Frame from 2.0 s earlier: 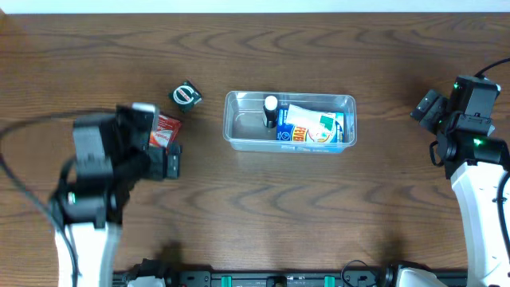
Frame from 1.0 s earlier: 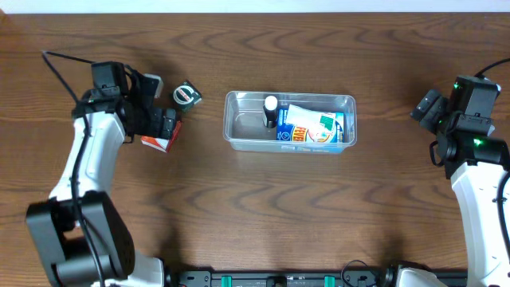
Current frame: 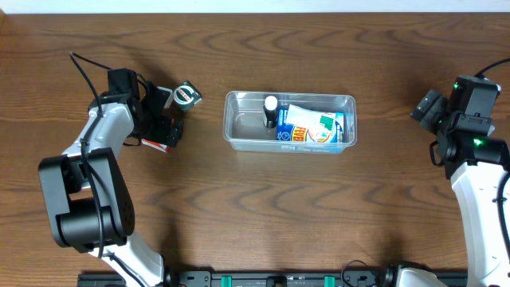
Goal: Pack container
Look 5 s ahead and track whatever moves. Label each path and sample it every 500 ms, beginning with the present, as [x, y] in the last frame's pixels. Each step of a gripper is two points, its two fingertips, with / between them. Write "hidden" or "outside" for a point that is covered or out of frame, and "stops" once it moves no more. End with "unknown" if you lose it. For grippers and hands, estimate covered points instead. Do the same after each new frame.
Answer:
red and white medicine box: [162, 132] [164, 133] [165, 134] [171, 117] [210, 101] [243, 108] [247, 117] [246, 120] [248, 122] stops
left gripper: [140, 124]/[179, 139] [148, 127]/[177, 138] [151, 129]/[177, 137] [154, 117]/[182, 119] [192, 104]/[219, 106] [227, 109]/[252, 115] [231, 115]/[257, 120] [205, 109]/[239, 111] [165, 98]/[210, 95] [135, 89]/[187, 86] [148, 89]/[191, 104]

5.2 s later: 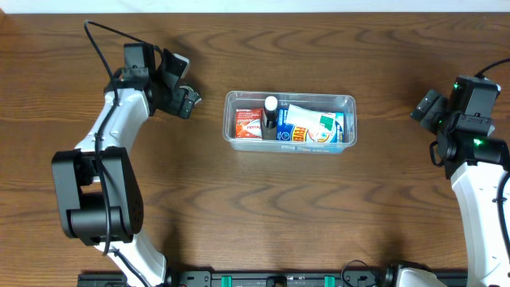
small dark green box with white circle: [185, 96] [185, 96] [185, 96] [185, 96] [185, 96] [185, 96] [185, 96] [185, 96] [185, 96] [184, 102] [203, 90]
left gripper: [153, 89]/[193, 110] [145, 64]/[188, 82] [156, 72]/[191, 88] [163, 78]/[193, 99] [170, 82]/[198, 103] [171, 83]/[199, 104] [170, 84]/[197, 104] [170, 87]/[195, 105] [174, 90]/[194, 103] [173, 97]/[196, 103] [191, 85]/[216, 90]

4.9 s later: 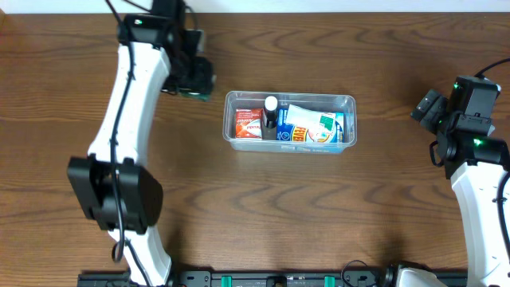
small dark green box with white circle: [197, 87] [245, 107] [248, 113] [249, 116] [247, 113] [246, 115] stops
left gripper: [185, 82]/[210, 88] [233, 102]/[258, 107] [237, 110]/[260, 112] [237, 112]/[260, 115] [235, 110]/[260, 112] [226, 111]/[258, 115] [217, 111]/[257, 117] [181, 130]/[239, 134] [119, 173]/[195, 171] [99, 138]/[161, 128] [109, 149]/[155, 134]

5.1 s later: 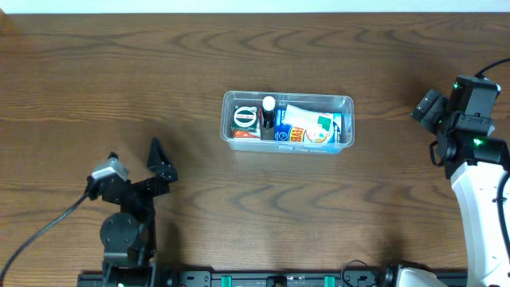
left gripper: [112, 153]/[155, 138] [112, 160]/[157, 146] [117, 165]/[161, 154] [120, 166]/[165, 156] stops
right gripper: [414, 112]/[469, 134] [414, 112]/[469, 134] [414, 112]/[469, 134] [414, 112]/[469, 134] [414, 112]/[469, 134] [414, 112]/[469, 134] [405, 124]/[457, 140] [395, 135]/[445, 145] [385, 147]/[433, 151] [378, 151]/[426, 153] [371, 156]/[419, 155]

